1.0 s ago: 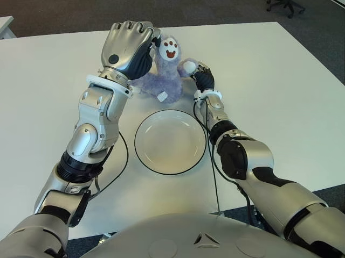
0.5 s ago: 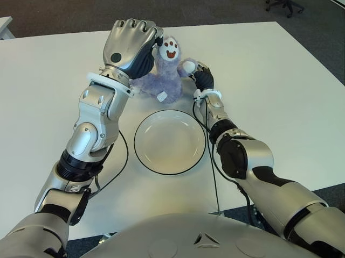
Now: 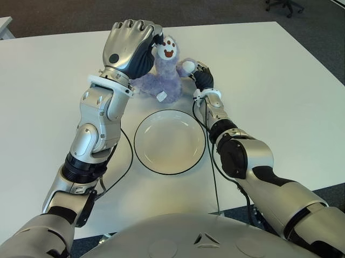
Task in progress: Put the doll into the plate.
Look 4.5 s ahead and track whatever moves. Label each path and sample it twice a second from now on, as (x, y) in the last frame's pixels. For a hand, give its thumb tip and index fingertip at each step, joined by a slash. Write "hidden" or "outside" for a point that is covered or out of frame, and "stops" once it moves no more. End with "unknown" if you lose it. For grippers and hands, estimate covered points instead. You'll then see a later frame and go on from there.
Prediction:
purple plush rabbit doll: (160, 72) (160, 72) (158, 72) (153, 73) (153, 73) (153, 73) (153, 73) (153, 74) (154, 74) (156, 74)
left robot hand: (161, 42)/(160, 33) (162, 39)/(161, 32) (165, 51)/(168, 19) (167, 52)/(169, 21) (164, 47)/(167, 19) (164, 47)/(167, 19) (165, 51)/(165, 24) (162, 60)/(162, 34) (162, 68)/(160, 42) (162, 73)/(160, 49)

